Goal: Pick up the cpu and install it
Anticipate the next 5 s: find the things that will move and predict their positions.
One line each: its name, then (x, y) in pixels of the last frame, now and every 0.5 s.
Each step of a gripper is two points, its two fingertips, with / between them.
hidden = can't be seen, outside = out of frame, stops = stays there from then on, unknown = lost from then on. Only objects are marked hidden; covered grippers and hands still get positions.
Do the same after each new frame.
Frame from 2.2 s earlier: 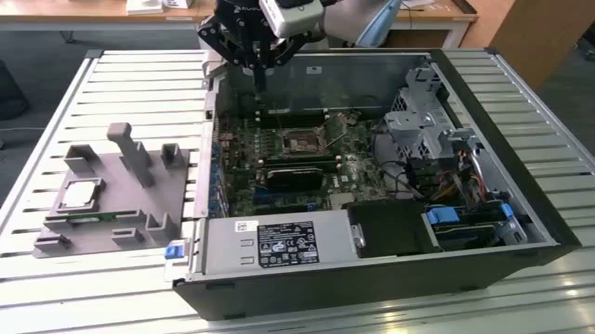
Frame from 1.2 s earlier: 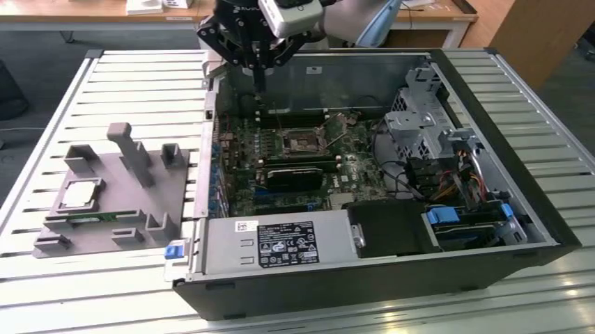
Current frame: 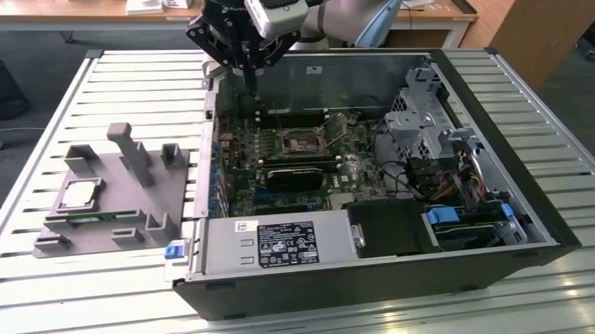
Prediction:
gripper: (253, 96)/(253, 96) (250, 96)/(249, 96) (246, 96)/(246, 96) (243, 96)/(242, 96) (240, 96)/(239, 96) (237, 97)/(236, 97) (233, 97)/(233, 97) (230, 97)/(230, 97) (227, 97)/(226, 97) (224, 97)/(223, 97) (221, 98)/(220, 98)

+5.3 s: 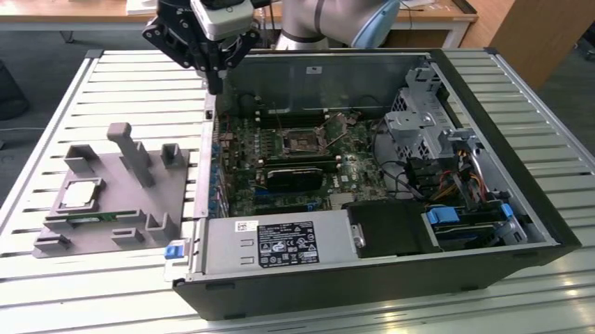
gripper: (219, 98)/(219, 98) (216, 98)/(216, 98) (213, 98)/(212, 98) (210, 98)/(209, 98) (207, 98)/(206, 98) (204, 99)/(204, 99) (201, 99)/(201, 99) (198, 99)/(198, 99) (195, 99)/(195, 99) (193, 99)/(192, 99) (189, 100)/(189, 100)

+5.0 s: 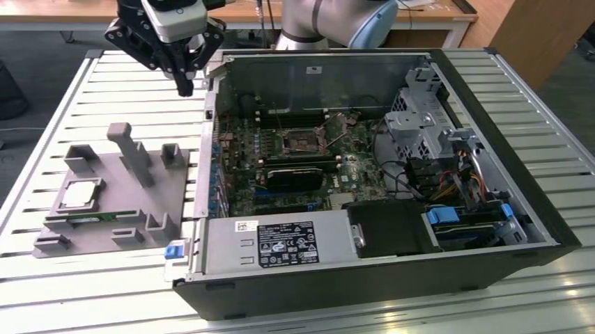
gripper: (189, 100)/(189, 100) (187, 100)/(186, 100) (184, 100)/(183, 100) (181, 100)/(180, 100) (178, 100)/(178, 100) (175, 100)/(175, 100) (172, 101)/(172, 101) (169, 101)/(168, 101) (166, 101)/(165, 101) (163, 101)/(162, 101) (159, 102)/(159, 102)

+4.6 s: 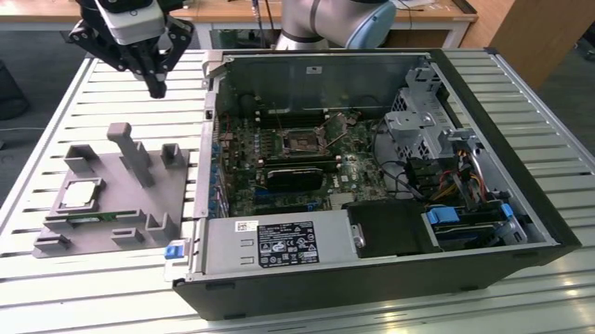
gripper: (162, 101)/(162, 101) (159, 102)/(158, 102) (156, 102)/(155, 102) (152, 102)/(152, 102) (149, 102)/(149, 102) (146, 102)/(146, 102) (143, 103)/(142, 103) (139, 103)/(138, 103) (135, 103)/(134, 103) (131, 103)/(130, 103) (127, 104)/(127, 104)

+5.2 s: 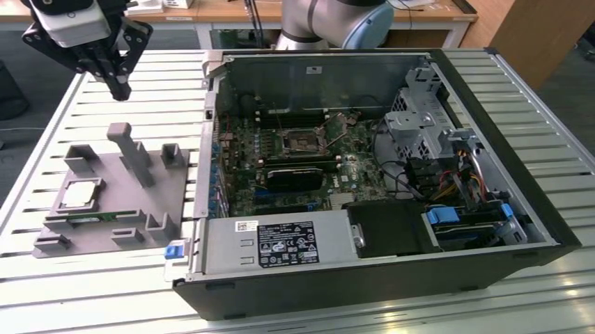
gripper: (126, 104)/(125, 104) (122, 104)/(122, 104) (118, 104)/(118, 104) (114, 104)/(114, 104) (111, 105)/(110, 105) (107, 105)/(106, 105) (103, 105)/(103, 105) (99, 105)/(99, 105) (95, 106)/(94, 106) (91, 106)/(91, 106) (86, 106)/(85, 106)

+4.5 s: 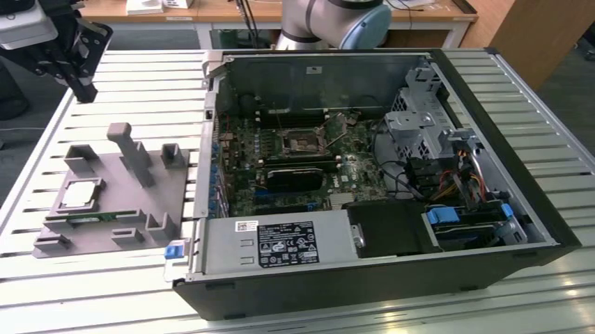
gripper: (91, 106)/(91, 106) (86, 106)/(85, 106) (78, 107)/(78, 107) (73, 108)/(72, 108) (68, 108)/(68, 108) (63, 108)/(63, 108) (54, 109)/(53, 109) (41, 111)/(40, 111) (26, 112)/(25, 112) (12, 113)/(12, 113) (5, 114)/(4, 114)

